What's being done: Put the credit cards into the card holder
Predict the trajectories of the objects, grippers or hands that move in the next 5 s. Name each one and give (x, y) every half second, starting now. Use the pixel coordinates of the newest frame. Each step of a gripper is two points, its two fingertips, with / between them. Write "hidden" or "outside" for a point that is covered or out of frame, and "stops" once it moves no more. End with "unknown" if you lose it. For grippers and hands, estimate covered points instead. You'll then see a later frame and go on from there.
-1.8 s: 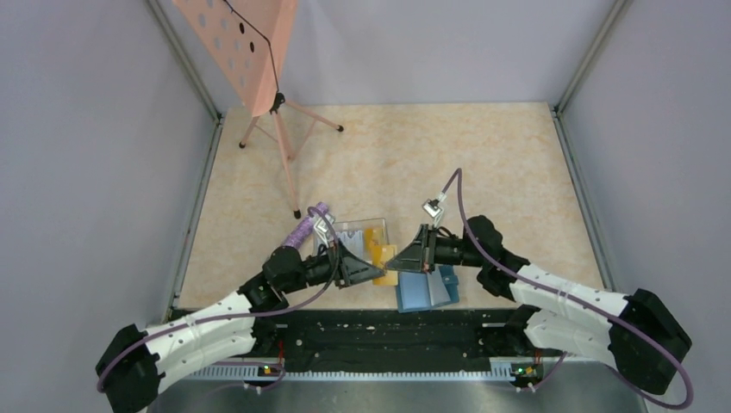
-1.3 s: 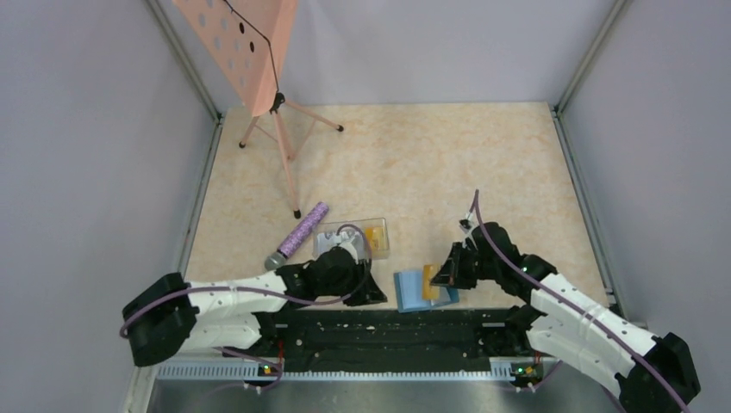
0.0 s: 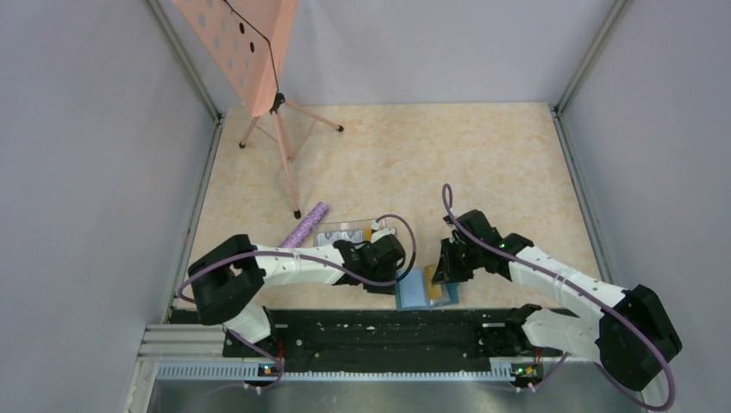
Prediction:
gold credit card: (434, 283) (432, 284) (431, 287) (429, 287) (427, 287) (427, 287) (430, 290) (429, 291) (421, 292) (415, 293) (414, 293)
robot's right gripper: (433, 280)/(434, 280) (431, 283)/(432, 283) (429, 287)/(430, 287) (428, 286)/(428, 286) (425, 285)/(425, 285) (424, 286)/(424, 286) (425, 288)/(435, 289) (419, 289)/(435, 289) (417, 292)/(423, 293) (407, 292)/(422, 293) (414, 295)/(423, 295)

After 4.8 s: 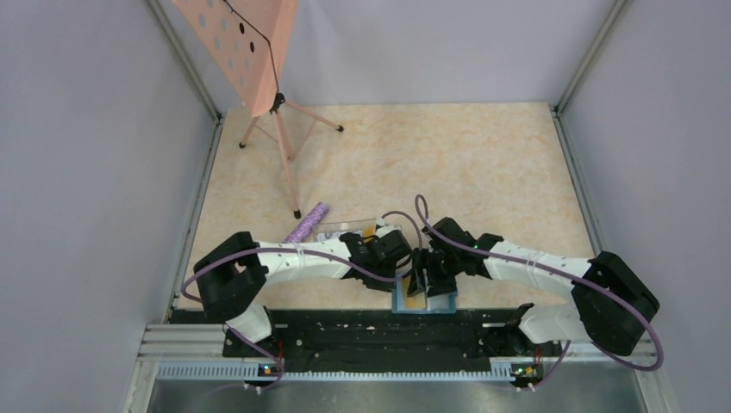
robot's left gripper: (386, 288)/(390, 289) (388, 291)/(392, 291) (392, 292)/(400, 292) (399, 293)/(407, 293) (395, 291)/(404, 291) (396, 293)/(399, 293) (398, 293)/(401, 294) (398, 288)/(407, 290) (399, 289)/(405, 291) stops
robot's right gripper: (409, 294)/(426, 295) (411, 294)/(414, 294) (419, 290)/(419, 290) (422, 300)/(422, 300) stops

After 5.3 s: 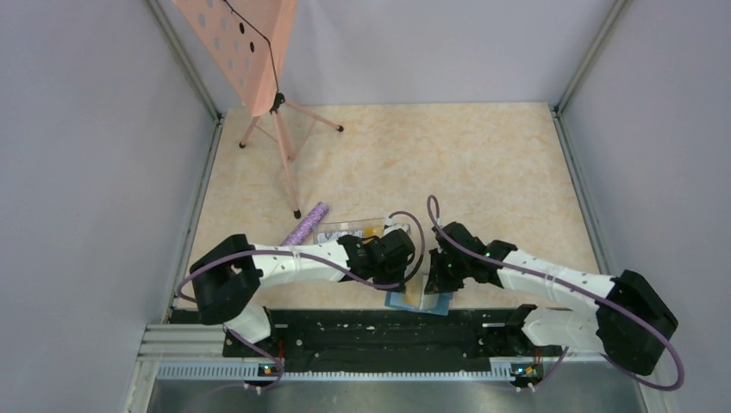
robot's left gripper: (404, 289)/(404, 289) (399, 280)/(402, 281) (420, 289)/(428, 290) (431, 283)/(440, 283) (383, 240)/(390, 238) (348, 241)/(357, 239) (357, 246)/(365, 244) (363, 247)/(363, 247) (372, 240)/(372, 240) (360, 243)/(369, 242) (362, 249)/(363, 249)
robot's right gripper: (425, 291)/(426, 291) (432, 280)/(432, 280) (441, 272)/(442, 272) (441, 273)/(444, 273) (417, 264)/(429, 264) (385, 250)/(404, 251) (380, 249)/(385, 250) stops

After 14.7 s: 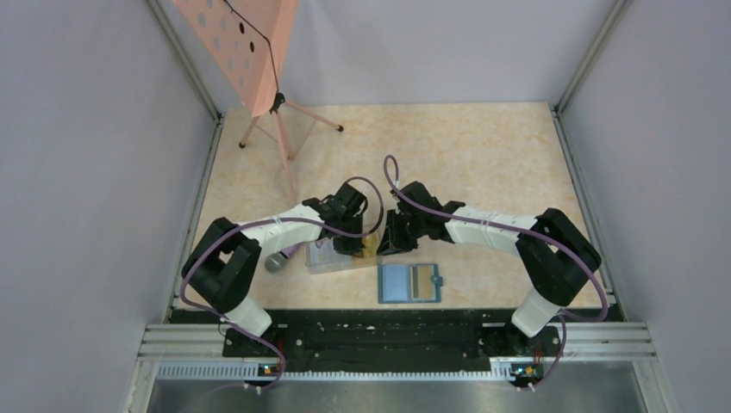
gold credit card: (367, 245) (367, 245) (367, 245) (367, 245) (367, 245) (366, 244) (365, 244) (364, 235) (362, 219) (378, 246) (394, 272)
robot's left gripper: (362, 255)/(363, 255) (368, 248)/(374, 246) (348, 255)/(356, 253) (361, 253)/(362, 253) (360, 252)/(360, 252) (363, 248)/(367, 248) (376, 244)/(378, 244) (369, 243)/(369, 243) (357, 226)/(357, 226) (379, 267)/(379, 267) (393, 278)/(393, 278)
robot's right gripper: (378, 253)/(381, 254) (378, 253)/(381, 254) (378, 253)/(381, 254) (378, 253)/(381, 254) (378, 253)/(381, 254) (378, 253)/(381, 254) (378, 253)/(381, 254) (378, 254)/(384, 254) (375, 237)/(397, 237) (412, 267)/(430, 270) (422, 280)/(433, 282)

